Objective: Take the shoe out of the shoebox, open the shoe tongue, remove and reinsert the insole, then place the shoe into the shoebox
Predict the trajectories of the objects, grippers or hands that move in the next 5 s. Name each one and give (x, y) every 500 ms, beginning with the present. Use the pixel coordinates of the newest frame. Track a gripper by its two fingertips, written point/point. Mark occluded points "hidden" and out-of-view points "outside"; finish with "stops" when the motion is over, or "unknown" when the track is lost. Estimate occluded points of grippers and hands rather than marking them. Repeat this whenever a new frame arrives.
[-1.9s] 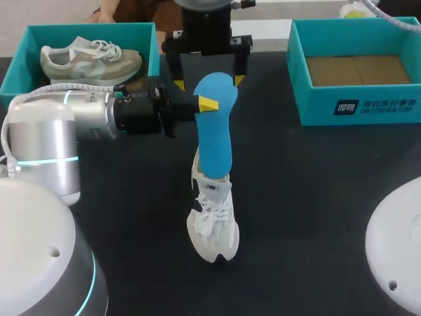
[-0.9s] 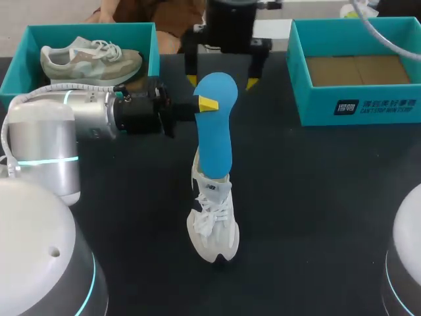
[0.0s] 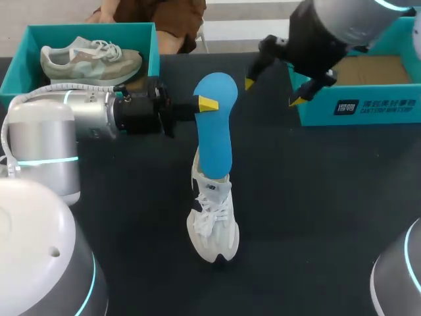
blue and black insole: (215, 123) (215, 123) (215, 123) (215, 123) (215, 123) (216, 123) (214, 100) (212, 78) (212, 74) (210, 79) (210, 95)
robot's left gripper: (218, 110)/(217, 108) (218, 110)/(217, 108) (218, 110)/(217, 108) (218, 110)/(217, 108) (218, 110)/(217, 108) (218, 110)/(217, 108) (216, 100)/(216, 99) (215, 83)/(214, 83) (215, 88)/(215, 89) (216, 91)/(216, 94) (214, 103)/(214, 105)
robot's right gripper: (248, 90)/(287, 104) (250, 94)/(277, 115) (254, 94)/(268, 121) (262, 95)/(267, 124) (275, 100)/(277, 128) stops

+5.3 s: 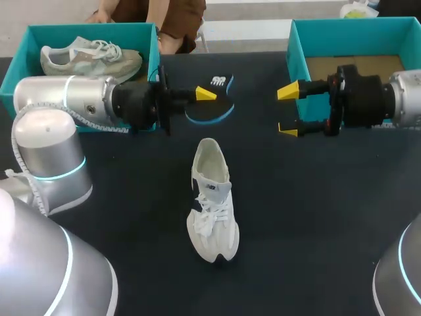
blue and black insole: (212, 102) (217, 108) (222, 110) (238, 106) (244, 105) (245, 100) (246, 92) (243, 71) (241, 68) (241, 69) (234, 74)
robot's left gripper: (215, 101)/(215, 104) (218, 105)/(218, 107) (222, 107)/(222, 108) (240, 104)/(240, 106) (246, 105)/(246, 107) (245, 102)/(245, 108) (216, 82)/(218, 116) (191, 97)/(191, 137) (178, 109)/(175, 146) (179, 107)/(174, 145) (167, 116)/(162, 151)
robot's right gripper: (277, 100)/(278, 128) (277, 100)/(278, 128) (261, 106)/(262, 134) (241, 108)/(242, 130) (240, 114)/(240, 123) (241, 116)/(241, 118) (243, 107)/(243, 109) (238, 91)/(238, 91) (236, 89)/(236, 89) (236, 88)/(236, 89) (230, 100)/(230, 99)

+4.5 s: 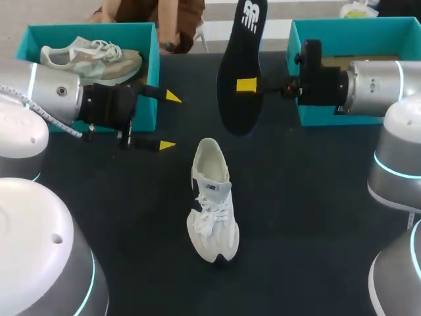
blue and black insole: (241, 69) (234, 74) (223, 84) (214, 94) (207, 103) (201, 112) (205, 121) (206, 131) (206, 142) (208, 147) (210, 148)
robot's left gripper: (179, 107)/(174, 145) (167, 116)/(162, 151) (167, 141)/(161, 174) (176, 150)/(170, 182) (183, 147)/(178, 180) (189, 148)/(184, 179) stops
robot's right gripper: (236, 88)/(236, 89) (230, 100)/(230, 99) (222, 110)/(222, 109) (208, 121)/(207, 120) (200, 129)/(199, 128) (199, 136)/(199, 136) (202, 143)/(202, 142) (203, 152)/(203, 151) (203, 164)/(203, 164) (204, 168)/(204, 167) (204, 159)/(204, 159)

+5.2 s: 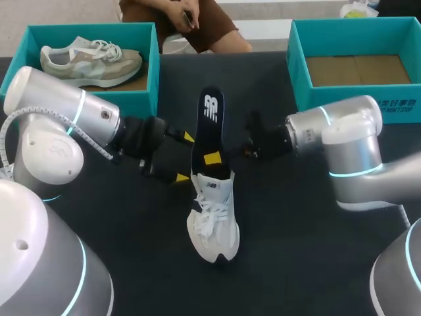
blue and black insole: (210, 148) (212, 155) (212, 161) (212, 166) (212, 174) (212, 177) (212, 182) (212, 186) (212, 185) (212, 192) (212, 195)
robot's right gripper: (205, 163)/(205, 162) (203, 176)/(203, 176) (204, 171)/(205, 169) (207, 162)/(207, 162) (205, 178)/(205, 178) (206, 167)/(207, 166) (209, 166)/(209, 166) (206, 176)/(206, 176) (210, 165)/(211, 165) (210, 167)/(210, 167) (207, 176)/(207, 176)

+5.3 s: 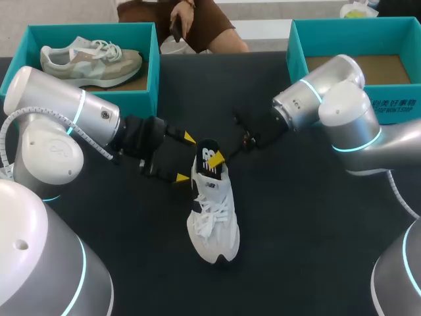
robot's left gripper: (192, 148)/(187, 179) (192, 148)/(187, 179) (192, 148)/(187, 179) (192, 148)/(187, 179) (192, 148)/(187, 179) (192, 148)/(187, 179) (187, 144)/(180, 175) (164, 117)/(154, 148) (139, 109)/(129, 140) (128, 110)/(117, 141) (126, 108)/(115, 140)
robot's right gripper: (209, 169)/(209, 171) (208, 165)/(208, 166) (206, 175)/(206, 176) (206, 165)/(207, 167) (201, 146)/(202, 146) (218, 128)/(219, 129) (226, 139)/(226, 139) (225, 139)/(225, 139) (221, 147)/(221, 147) (208, 155)/(208, 155) (206, 156)/(206, 156)

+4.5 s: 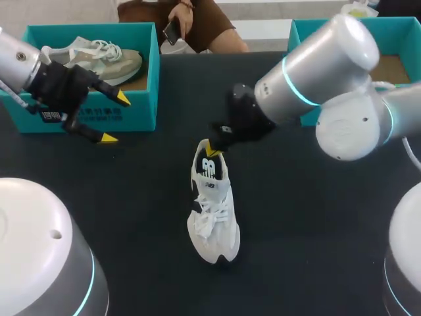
robot's right gripper: (208, 155)/(208, 155) (206, 156)/(206, 156) (211, 167)/(211, 167) (212, 179)/(212, 179) (213, 183)/(213, 183) (214, 182)/(214, 182) (209, 170)/(209, 170) (209, 177)/(209, 177) (209, 175)/(209, 175) (211, 178)/(211, 178) (209, 185)/(225, 186)

